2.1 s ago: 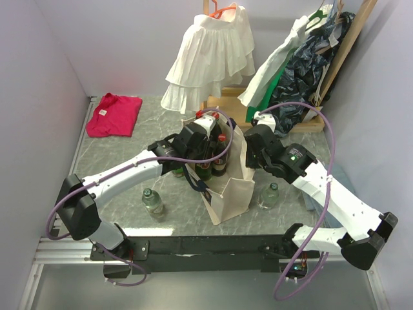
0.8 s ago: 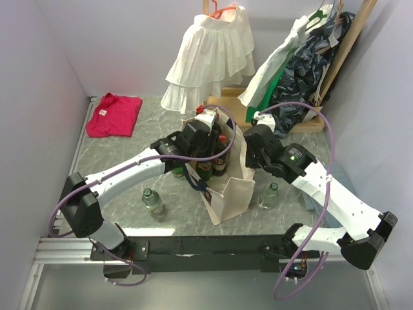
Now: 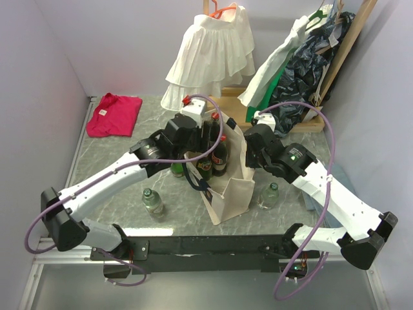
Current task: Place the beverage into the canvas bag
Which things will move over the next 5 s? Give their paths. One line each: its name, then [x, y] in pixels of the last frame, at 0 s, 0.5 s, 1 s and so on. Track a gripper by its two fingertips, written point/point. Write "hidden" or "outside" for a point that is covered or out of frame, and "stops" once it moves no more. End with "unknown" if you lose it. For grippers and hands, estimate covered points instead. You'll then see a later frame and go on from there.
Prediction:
robot's left gripper: [193, 134]/[209, 139] [183, 129]/[201, 134] [172, 134]/[193, 137] [162, 136]/[186, 137] [161, 138]/[185, 139] stops
robot's right gripper: [250, 157]/[250, 157] [246, 153]/[254, 153] [251, 152]/[266, 153] [265, 165]/[282, 166] [267, 181]/[284, 182] [265, 184]/[281, 186] [265, 184]/[279, 186] [264, 186]/[277, 188] [271, 187]/[275, 187] stops

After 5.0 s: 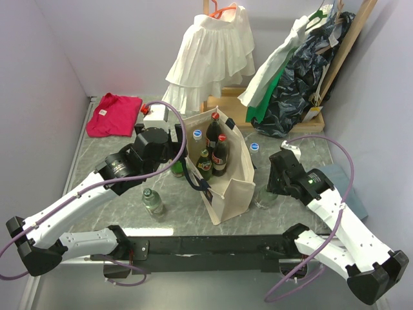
clear glass bottle with green cap: [267, 196] [271, 192] [275, 185] [278, 177] [280, 173] [283, 162] [282, 141] [265, 138] [249, 139] [239, 143] [235, 153]
robot's left gripper: [160, 139]/[185, 139] [160, 139]/[185, 139] [157, 138]/[183, 138] [167, 150]/[190, 154] [179, 165]/[194, 168] [178, 172]/[186, 173] [184, 173]/[186, 173] [189, 171]/[189, 171] stops
robot's right gripper: [270, 187]/[276, 188] [273, 186]/[279, 187] [278, 177]/[285, 178] [282, 169]/[290, 170] [284, 164]/[292, 165] [287, 152]/[295, 153] [287, 130]/[295, 131] [271, 124]/[279, 124] [253, 125]/[260, 124] [242, 128]/[250, 126] [235, 139]/[242, 138]

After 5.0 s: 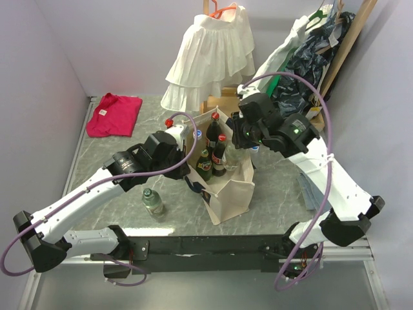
clear glass bottle with green cap: [234, 154] [230, 156] [231, 161] [231, 163] [231, 164] [230, 166] [228, 169] [228, 171] [227, 172] [226, 174] [226, 176]
robot's right gripper: [234, 140]/[241, 138] [229, 142]/[236, 141] [229, 149]/[236, 148] [229, 152]/[236, 151] [228, 155]/[234, 153] [227, 157]/[233, 155] [226, 160]/[232, 159] [225, 162]/[231, 161] [224, 163]/[230, 162] [224, 163]/[231, 162] [223, 160]/[232, 158]

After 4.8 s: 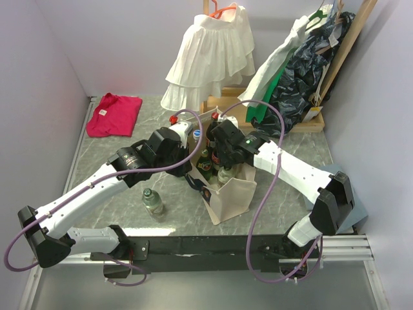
robot's left gripper: [190, 167]/[191, 167] [189, 167]/[191, 168] [188, 166]/[192, 167] [186, 165]/[193, 167] [184, 162]/[194, 165] [181, 158]/[195, 162] [163, 157]/[180, 158] [143, 175]/[162, 174] [139, 189]/[157, 188] [139, 194]/[156, 192] [141, 196]/[156, 194]
robot's right gripper: [223, 161]/[232, 160] [222, 158]/[232, 156] [222, 157]/[233, 155] [222, 145]/[235, 144] [229, 137]/[244, 136] [237, 148]/[252, 147] [239, 151]/[253, 150] [239, 152]/[254, 151] stops

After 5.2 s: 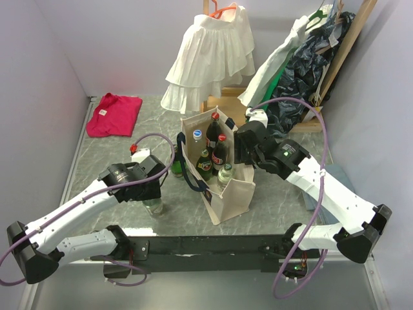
clear glass bottle with green cap: [152, 202] [152, 202] [152, 202] [152, 196] [151, 185] [149, 172] [147, 161] [153, 153] [163, 150] [175, 148] [182, 147]
robot's left gripper: [142, 195]/[155, 193] [145, 193]/[153, 192] [145, 193]/[153, 192] [145, 186]/[152, 185] [144, 175]/[152, 175] [141, 161]/[149, 161] [137, 145]/[146, 145] [143, 137]/[152, 138] [154, 130]/[162, 131] [166, 129]/[174, 131] [173, 126]/[181, 128]
robot's right gripper: [237, 154]/[252, 153] [237, 153]/[252, 152] [236, 153]/[252, 152] [236, 153]/[252, 152] [238, 153]/[251, 152] [237, 153]/[251, 152] [237, 155]/[250, 154] [245, 159]/[250, 159] [249, 161]/[250, 161] stops

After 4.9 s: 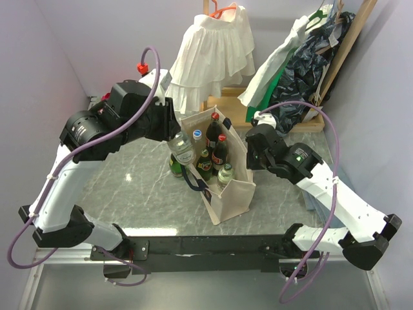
clear glass bottle with green cap: [181, 147] [184, 147] [193, 148] [204, 155] [206, 164] [201, 162] [199, 160] [205, 165] [207, 170] stops
robot's left gripper: [172, 126]/[180, 128] [175, 126]/[183, 128] [185, 125]/[192, 127] [199, 134]/[207, 137] [204, 149]/[211, 152] [198, 144]/[206, 147] [192, 145]/[200, 147] [202, 148]/[209, 150] [204, 154]/[211, 157] [206, 153]/[213, 155] [205, 157]/[212, 159]

